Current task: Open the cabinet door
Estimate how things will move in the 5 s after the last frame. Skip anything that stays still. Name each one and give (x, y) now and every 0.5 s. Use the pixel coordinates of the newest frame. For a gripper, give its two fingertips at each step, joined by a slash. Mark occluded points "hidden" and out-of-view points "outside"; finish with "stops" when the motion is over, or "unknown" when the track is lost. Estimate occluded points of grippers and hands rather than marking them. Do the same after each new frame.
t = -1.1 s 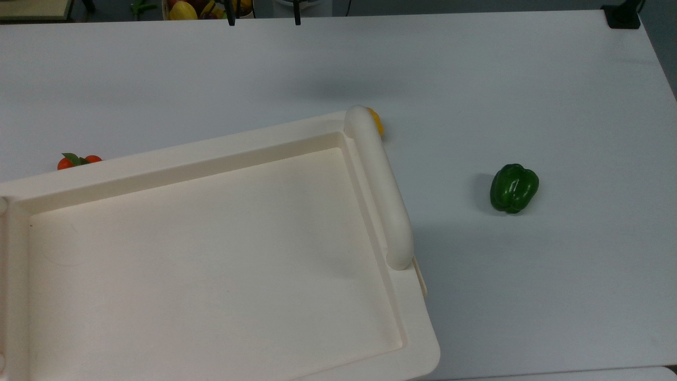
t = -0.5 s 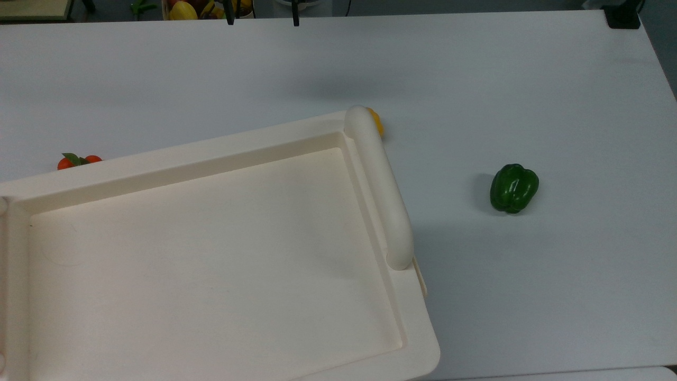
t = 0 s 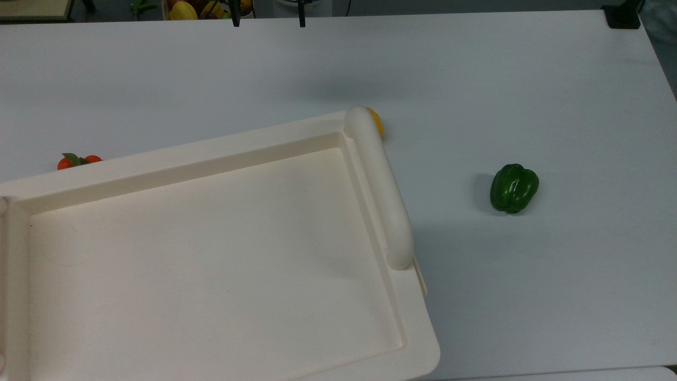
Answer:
gripper: (239, 23)/(299, 23) (238, 46)/(303, 45) (252, 81)/(310, 78) (268, 127)/(303, 125) (283, 152)/(315, 150) (295, 163)/(327, 160) (300, 165)/(321, 163) (301, 166)/(312, 165) (300, 161)/(311, 161) (293, 142)/(303, 142) (248, 116)/(287, 115)

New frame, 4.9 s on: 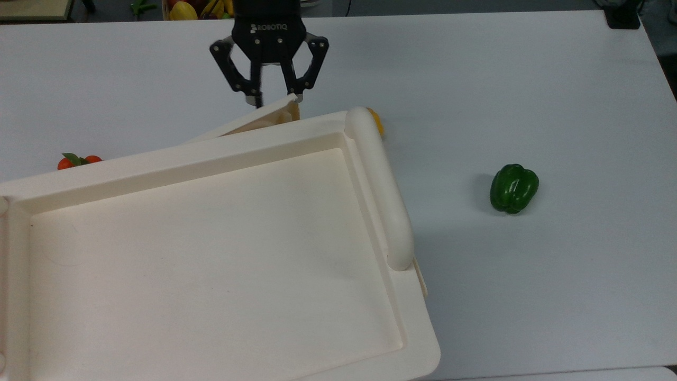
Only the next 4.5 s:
cream cabinet door: (228, 149) (212, 136) (206, 132) (202, 130) (187, 129) (161, 122) (132, 116) (110, 113) (98, 113) (93, 113)
gripper: (266, 124)/(291, 123) (209, 75)/(275, 76) (205, 64)/(271, 67) (230, 82)/(296, 84) (196, 95)/(260, 101) (159, 76)/(218, 87) (124, 61)/(180, 75) (99, 29)/(152, 46) outside outside

